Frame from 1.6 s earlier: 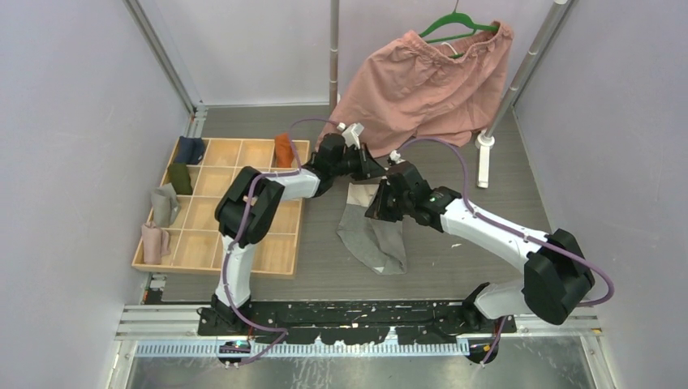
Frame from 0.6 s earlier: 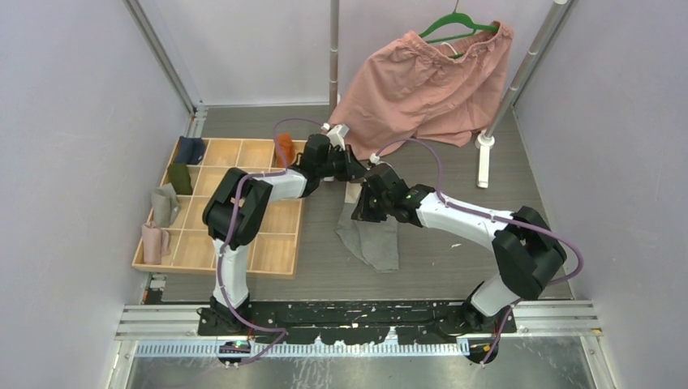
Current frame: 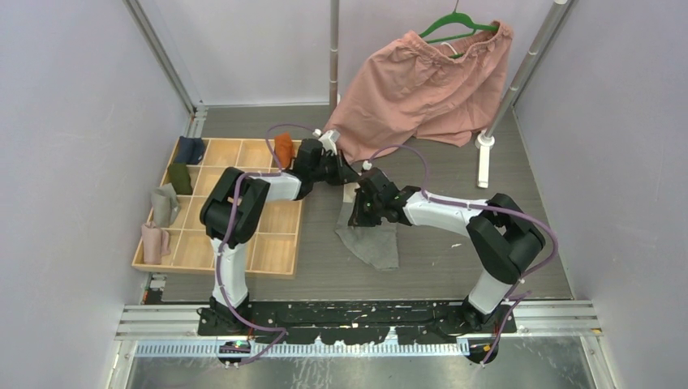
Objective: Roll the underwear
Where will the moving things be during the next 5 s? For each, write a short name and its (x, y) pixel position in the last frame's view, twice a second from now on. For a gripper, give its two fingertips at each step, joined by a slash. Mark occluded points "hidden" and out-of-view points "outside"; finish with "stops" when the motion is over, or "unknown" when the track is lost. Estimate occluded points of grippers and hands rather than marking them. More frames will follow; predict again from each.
robot's left gripper: (359, 177)/(359, 177) (356, 175)/(356, 175) (356, 173)/(356, 173) (350, 176)/(351, 176) (345, 176)/(345, 176) (342, 179)/(342, 179) (326, 170)/(334, 169) (337, 194)/(346, 193) (337, 198)/(345, 198) (344, 200)/(344, 200) (345, 199)/(345, 199)
robot's right gripper: (349, 224)/(350, 224) (347, 223)/(357, 224) (373, 230)/(375, 230) (374, 233)/(377, 233) (368, 232)/(377, 233) (370, 230)/(380, 230) (372, 231)/(381, 232) (373, 233)/(383, 233) stops

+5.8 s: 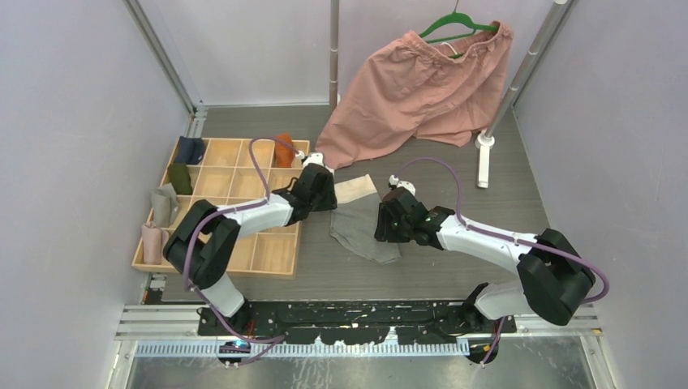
gray underwear with cream waistband: (363, 219) (364, 219) (366, 219) (370, 220) (373, 223) (374, 224) (374, 224) (374, 224) (374, 224) (379, 225) (382, 227)
robot's left gripper: (323, 200)/(335, 199) (343, 188)/(343, 188) (341, 196)/(341, 196) (344, 204)/(345, 204) (342, 207)/(342, 207) (342, 207)/(342, 207) (342, 207)/(342, 207) (341, 207)/(341, 207) (341, 207)/(341, 207) (339, 209)/(339, 209) (345, 231)/(345, 231)
robot's right gripper: (376, 236)/(387, 236) (375, 247)/(380, 248) (389, 250)/(392, 251) (410, 231)/(418, 232) (359, 243)/(370, 241) (354, 245)/(366, 243) (360, 244)/(361, 244) (362, 251)/(363, 251) (366, 243)/(372, 242) (402, 248)/(403, 248) (419, 225)/(423, 226)

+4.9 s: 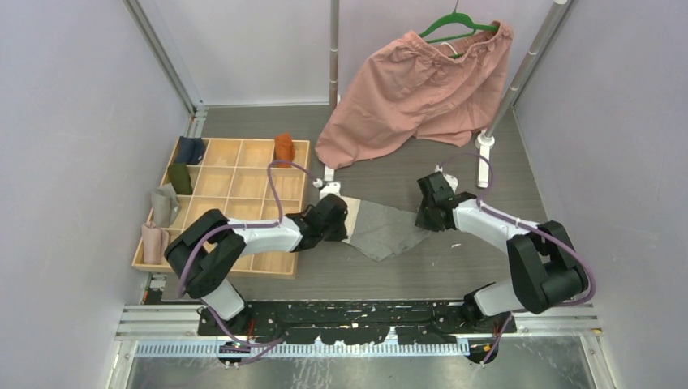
robot's left gripper: (345, 232)/(345, 232) (336, 235)/(340, 236) (313, 248)/(327, 246) (315, 257)/(333, 253) (326, 253)/(337, 250) (329, 253)/(332, 252) (330, 250)/(330, 250) (327, 247)/(327, 247) stops
robot's right gripper: (419, 225)/(423, 226) (413, 199)/(429, 202) (398, 201)/(415, 201) (393, 207)/(409, 205) (397, 209)/(413, 207) (395, 209)/(413, 205) (382, 228)/(395, 216) (377, 266)/(380, 251) (377, 271)/(378, 259) (377, 271)/(378, 262) (376, 264)/(376, 264)

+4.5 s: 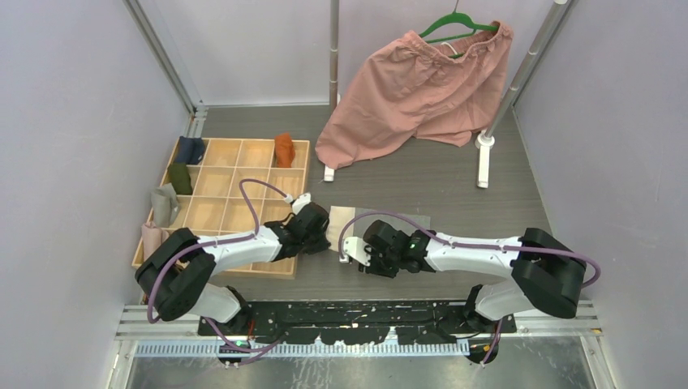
robot's left gripper: (326, 244)/(327, 244) (326, 243)/(326, 243) (321, 241)/(322, 241) (320, 231)/(321, 231) (318, 225)/(318, 225) (322, 217)/(322, 217) (325, 213)/(325, 213) (327, 209)/(327, 209) (328, 204)/(328, 204) (327, 202)/(332, 200) (332, 197)/(334, 196)
robot's right gripper: (377, 270)/(377, 263) (376, 264)/(376, 264) (370, 263)/(370, 263) (369, 264)/(369, 264) (371, 245)/(371, 245) (374, 240)/(374, 240) (376, 238)/(376, 238) (377, 235)/(377, 235) stops

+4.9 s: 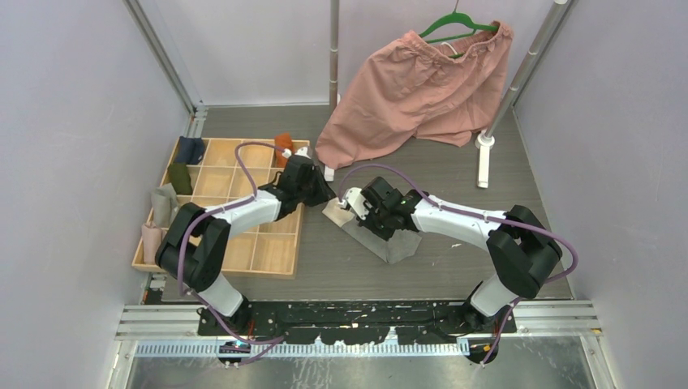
robot's left gripper: (330, 196)/(334, 195) (339, 199)/(339, 199) (340, 203)/(340, 203) (342, 206)/(342, 206) (352, 182)/(352, 182) (349, 196)/(349, 196) (349, 197)/(349, 197) (344, 221)/(345, 221) (353, 255)/(353, 255) (344, 262)/(345, 262) (357, 253)/(366, 255)
robot's right gripper: (378, 232)/(378, 232) (378, 227)/(378, 227) (381, 227)/(381, 227) (377, 220)/(383, 214) (379, 231)/(379, 231) (372, 263)/(372, 263) (381, 262)/(381, 262) (399, 240)/(399, 240) (396, 213)/(397, 213) (406, 203)/(416, 202) (387, 206)/(398, 208)

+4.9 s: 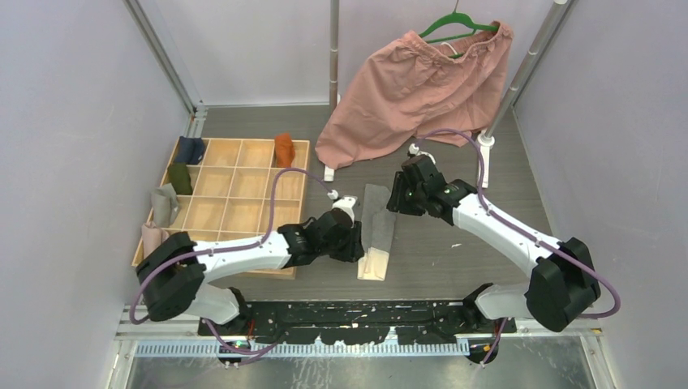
robot's left gripper: (354, 251)/(363, 253) (365, 258)/(374, 261) (361, 264)/(370, 266) (363, 264)/(372, 266) (363, 264)/(372, 266) (366, 265)/(372, 267) (370, 267)/(371, 267) (372, 267)/(372, 267) (372, 265)/(372, 265) (368, 267)/(368, 267) (363, 269)/(363, 269)
robot's right gripper: (388, 206)/(399, 208) (375, 211)/(384, 213) (372, 216)/(380, 217) (372, 222)/(379, 223) (373, 222)/(378, 222) (375, 222)/(377, 222) (376, 222)/(376, 222) (378, 219)/(378, 219) (377, 216)/(377, 216) (370, 217)/(370, 217) (364, 219)/(366, 219)

